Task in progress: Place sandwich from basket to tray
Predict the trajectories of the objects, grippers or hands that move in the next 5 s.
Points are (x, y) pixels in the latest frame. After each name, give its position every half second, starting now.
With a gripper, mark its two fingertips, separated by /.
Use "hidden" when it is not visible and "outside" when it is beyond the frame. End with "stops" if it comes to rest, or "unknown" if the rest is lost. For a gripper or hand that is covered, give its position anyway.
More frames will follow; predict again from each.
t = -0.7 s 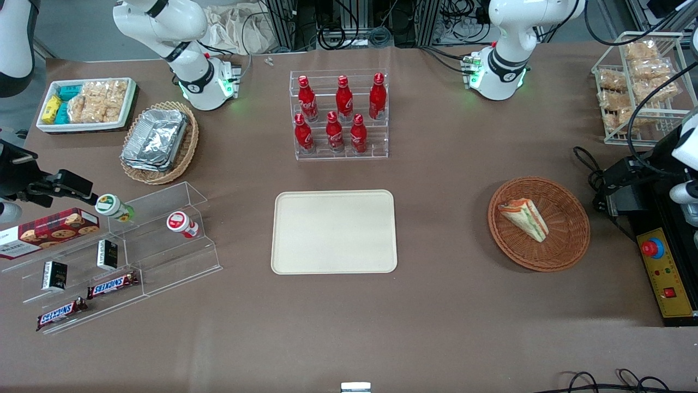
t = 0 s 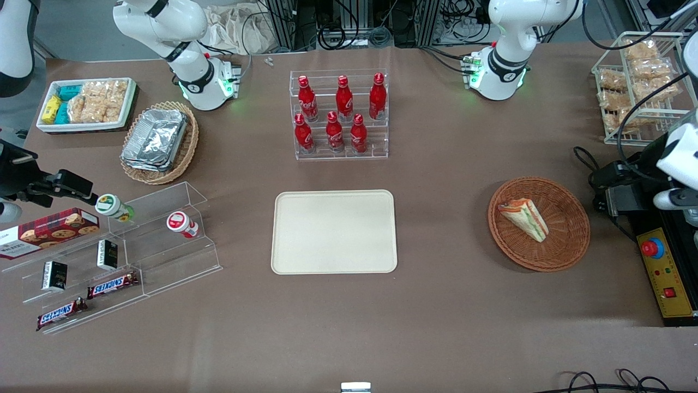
wrapped triangular sandwich: (525, 218) (525, 218) (525, 218) (525, 218) (526, 218) (534, 214) (519, 207) (483, 199) (445, 205) (406, 214) (378, 221)
gripper: (595, 191)/(638, 189) (563, 201)/(597, 190) (534, 215)/(557, 196) (522, 226)/(541, 206) (517, 225)/(533, 207) (528, 223)/(534, 215) (537, 203)/(541, 198) (485, 195)/(490, 192) (408, 193)/(413, 192) (378, 208)/(383, 208) (371, 212)/(386, 213)

